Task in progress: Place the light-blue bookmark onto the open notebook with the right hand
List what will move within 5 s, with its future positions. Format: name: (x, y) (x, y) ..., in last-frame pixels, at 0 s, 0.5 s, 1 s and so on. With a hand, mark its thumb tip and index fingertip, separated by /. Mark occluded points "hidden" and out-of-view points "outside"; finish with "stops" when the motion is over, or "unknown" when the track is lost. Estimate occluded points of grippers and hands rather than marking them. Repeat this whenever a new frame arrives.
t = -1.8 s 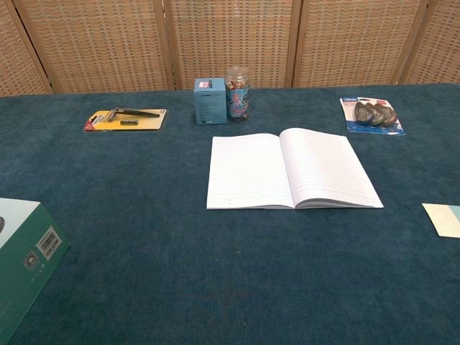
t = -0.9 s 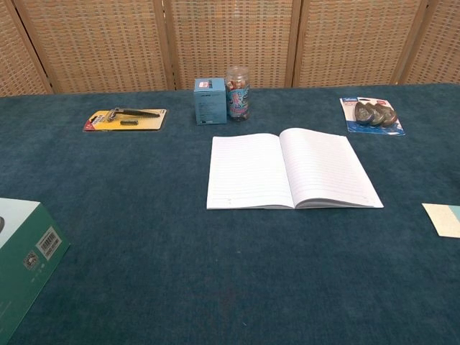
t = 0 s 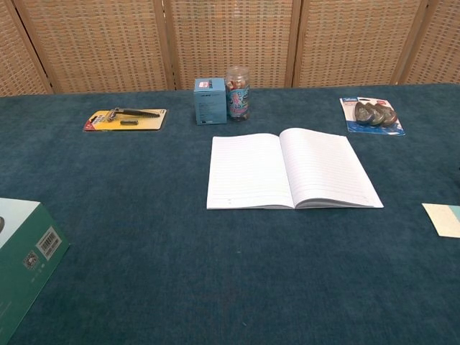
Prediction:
light-blue bookmark with tassel: (445, 219) (445, 219) (446, 219) (447, 221) (449, 206) (435, 143) (372, 96) (304, 106) (286, 127) (284, 133) (273, 163)
right robot hand: outside outside outside outside outside (459, 121)/(423, 89) (396, 111)/(357, 86) (322, 117)/(282, 101) (306, 133)/(265, 124) (305, 137)/(262, 134) (313, 124)/(232, 120)

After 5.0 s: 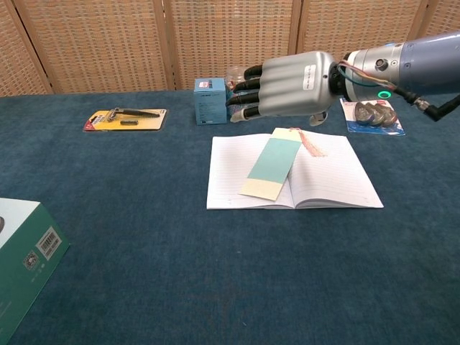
light-blue bookmark with tassel: (273, 163) (273, 163) (273, 163) (273, 164) (269, 167) (257, 171) (252, 172) (252, 172) (255, 172) (266, 172) (272, 171)
right robot hand: (313, 124)/(232, 120) (282, 94)/(231, 91) (291, 119)/(251, 120) (300, 139)/(269, 143) (299, 150)/(273, 153) (286, 153)/(260, 156) (276, 148)/(246, 151) (273, 166)/(237, 169) (280, 186)/(243, 189) (300, 188)/(262, 193) (311, 185)/(273, 189)

